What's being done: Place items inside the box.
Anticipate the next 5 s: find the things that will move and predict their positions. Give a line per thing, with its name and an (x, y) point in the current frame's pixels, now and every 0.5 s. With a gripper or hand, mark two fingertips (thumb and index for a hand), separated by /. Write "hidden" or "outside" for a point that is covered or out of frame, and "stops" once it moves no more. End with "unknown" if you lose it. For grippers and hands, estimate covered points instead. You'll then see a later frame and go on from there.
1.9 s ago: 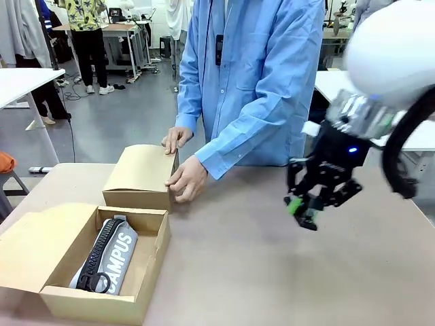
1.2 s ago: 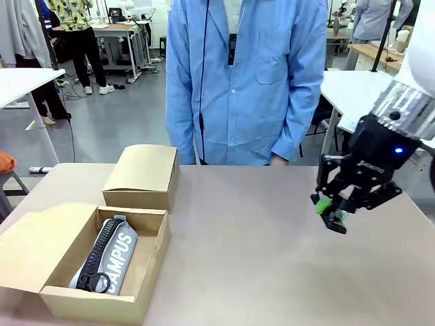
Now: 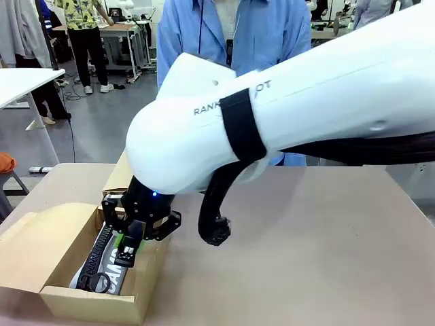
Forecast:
black stapler: (130, 244) (142, 248) (139, 258) (132, 269) (131, 272) stops
robot's right gripper: (137, 250)/(119, 245) (150, 251)/(133, 247) (146, 251)/(130, 249) (148, 256)/(107, 250) (142, 253)/(105, 246) (152, 246)/(108, 236) (192, 218)/(154, 185) (177, 225)/(137, 193) (220, 189)/(190, 150) (369, 167)/(362, 119) (416, 223)/(387, 181)

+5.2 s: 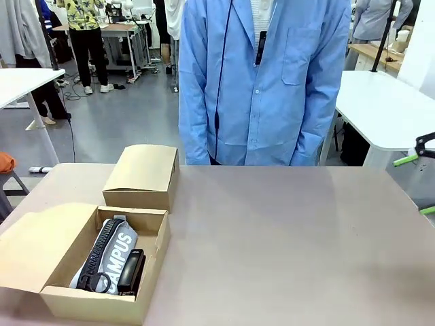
black stapler: (132, 272) (132, 272) (132, 272) (132, 272) (132, 272) (132, 272) (132, 272) (132, 272) (132, 272) (132, 272) (145, 273)
cardboard box with hinged lid: (94, 261) (94, 261) (94, 261) (94, 261) (94, 261) (94, 261) (94, 261) (94, 261) (94, 261) (94, 259) (101, 257)
gray CAMPUS pencil case: (107, 257) (107, 257) (107, 257) (107, 257) (107, 257) (107, 257) (107, 257) (107, 257) (107, 257) (107, 257) (120, 258)
hand on the left: outside outside outside outside outside outside outside outside (211, 175)/(205, 185) (206, 174)/(199, 183) (199, 175)/(192, 185)
robot's left gripper: outside outside outside (5, 181)/(11, 160) (5, 196)/(11, 162) (0, 211)/(13, 177) outside outside outside/(13, 229) (3, 255)/(25, 226) (4, 237)/(26, 210)

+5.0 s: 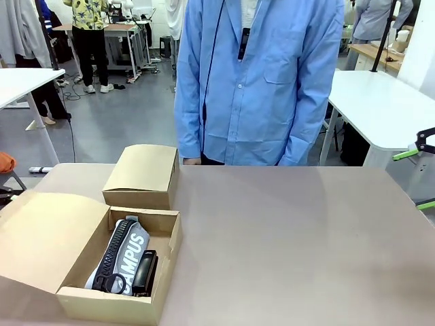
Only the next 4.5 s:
cardboard box with hinged lid: (101, 257) (101, 250) (108, 252) (116, 255) (122, 257) (122, 259) stops
robot's left gripper: (4, 237)/(26, 210) (10, 217)/(35, 187) (23, 221)/(51, 188) (77, 226)/(99, 194) (106, 245)/(127, 216) (116, 258)/(135, 229) (75, 248)/(104, 218) outside/(7, 203) outside/(5, 212) outside/(3, 207)

